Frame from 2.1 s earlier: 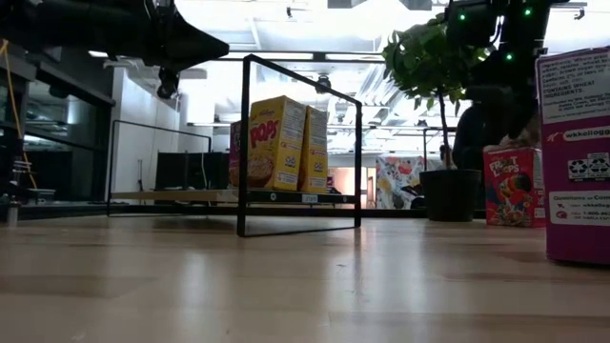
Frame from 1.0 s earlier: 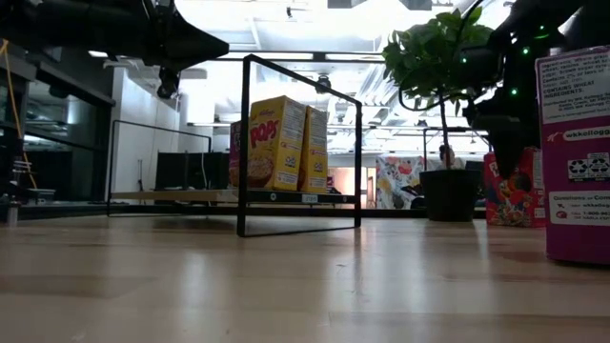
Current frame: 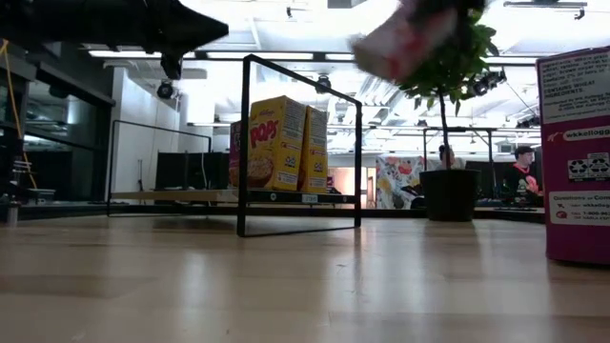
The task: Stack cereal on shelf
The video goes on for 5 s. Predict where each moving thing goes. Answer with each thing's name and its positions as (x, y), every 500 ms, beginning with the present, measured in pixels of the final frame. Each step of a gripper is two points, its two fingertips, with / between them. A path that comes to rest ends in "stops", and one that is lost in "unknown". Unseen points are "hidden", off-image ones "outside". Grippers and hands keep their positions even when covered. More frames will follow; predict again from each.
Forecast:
red Froot Loops box: (404, 39) (288, 13) (235, 79) (225, 104) (230, 135) (238, 159) stops
robot's left gripper: (227, 29)/(227, 29) outside outside outside outside outside outside outside outside stops
robot's right gripper: (408, 26)/(409, 39) (291, 4)/(296, 12) (234, 70)/(241, 75) (225, 94)/(232, 99) (220, 102)/(232, 109) (219, 102)/(231, 108) (258, 120)/(264, 122) (273, 137)/(273, 137) (262, 142)/(262, 142) (255, 138)/(255, 138) (275, 140)/(275, 140)

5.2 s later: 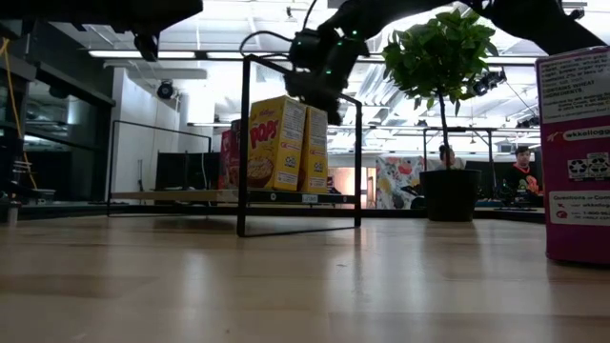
purple Raisin Bran box: (589, 156) (589, 156) (589, 156) (589, 156) (589, 156) (589, 156) (589, 156) (589, 156) (532, 101) (352, 39) (227, 30)
robot's left gripper: (202, 6)/(202, 6) (203, 8)/(203, 8) (204, 14)/(204, 14) (204, 17)/(204, 17) (204, 18)/(204, 18) (204, 19)/(204, 19) (204, 23)/(204, 23) (204, 26)/(204, 26) (204, 27)/(204, 27) (201, 16)/(201, 16) outside
robot's right gripper: (301, 145)/(301, 145) (389, 120)/(389, 120) outside/(429, 2) outside/(423, 21) outside/(504, 14) outside/(513, 68) outside/(518, 107) outside/(519, 136) (570, 15)/(492, 39) outside outside/(240, 4)

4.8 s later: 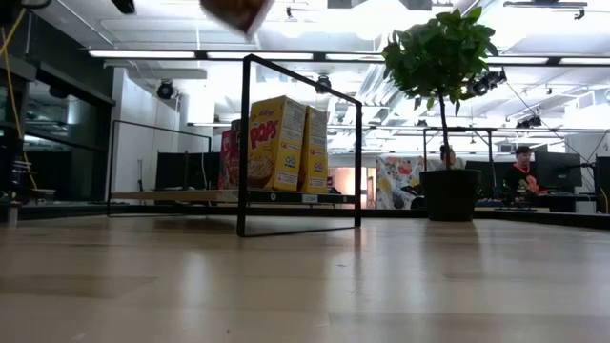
purple Raisin Bran box: (244, 2) (202, 72) (214, 112) (218, 134) (219, 148) (215, 149) (212, 149) (211, 150) (213, 150) (218, 150) (218, 150)
robot's left gripper: outside outside outside outside outside outside (174, 9)/(174, 9) (162, 89)/(162, 89) (183, 158)/(183, 158) (198, 166)/(198, 166) (200, 129)/(200, 129)
robot's right gripper: outside (200, 34)/(214, 44) (209, 79)/(226, 85) (216, 98)/(234, 104) (213, 98)/(235, 105) (214, 79)/(232, 84) (278, 79)/(279, 79) (350, 78)/(350, 78) (363, 38)/(363, 38) (364, 43)/(364, 43) (366, 46)/(366, 46)

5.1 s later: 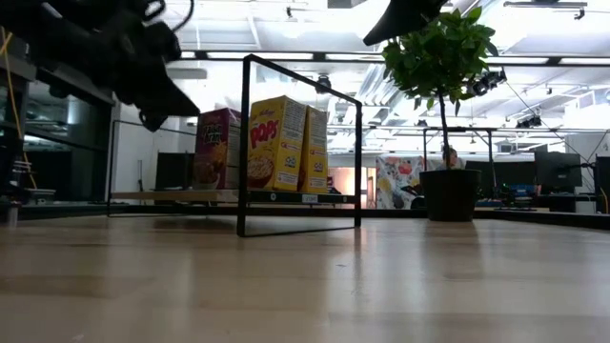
robot's left gripper: (198, 113)/(198, 113) (203, 52)/(203, 52) (210, 50)/(210, 50) (212, 54)/(212, 54) (213, 56)/(213, 56) (212, 56)/(212, 56) (212, 57)/(212, 57) (210, 51)/(210, 51) (187, 4)/(187, 3) outside (245, 17)/(248, 10)
robot's right gripper: (365, 44)/(365, 44) (416, 55)/(412, 63) outside/(494, 40) outside outside outside outside outside outside outside outside/(282, 4)

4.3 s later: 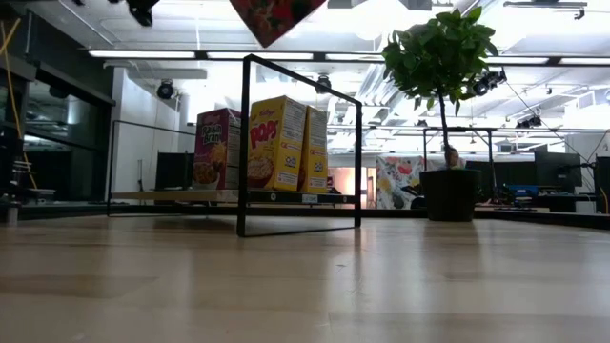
red Froot Loops box: (277, 4) (281, 9) (284, 14) (282, 14) (240, 27) (189, 7) (183, 78) (175, 128) (171, 143) (163, 149) (167, 149)
robot's left gripper: outside outside (251, 31)/(255, 27) (253, 31)/(255, 29) (213, 31)/(217, 32) (177, 24)/(177, 12) (160, 99)/(167, 93) (153, 135)/(161, 130) (151, 161)/(160, 157) (147, 178)/(156, 174) (149, 175)/(160, 170)
robot's right gripper: outside outside/(285, 2) (281, 4)/(281, 9) (280, 3)/(279, 6) outside outside/(306, 0) stops

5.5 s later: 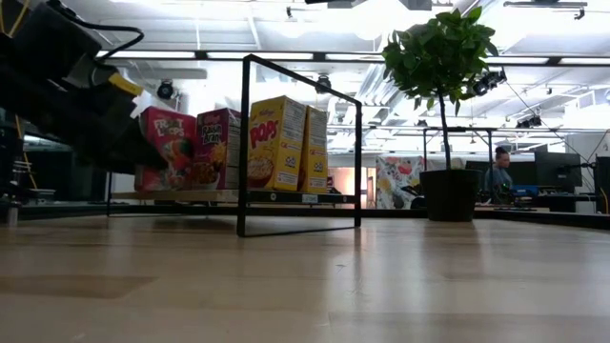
red Froot Loops box: (167, 149) (167, 149) (167, 149) (167, 149) (167, 149) (169, 151) (172, 153) (175, 154) (181, 154) (189, 154) (196, 155)
robot's left gripper: (153, 170)/(166, 163) (155, 137)/(166, 133) (168, 84)/(177, 76) (164, 75)/(164, 74) (149, 153)/(149, 153) (152, 157)/(152, 157) (151, 158)/(151, 158) (151, 154)/(151, 154) (161, 151)/(161, 151) (173, 153)/(173, 153) (181, 159)/(181, 159)

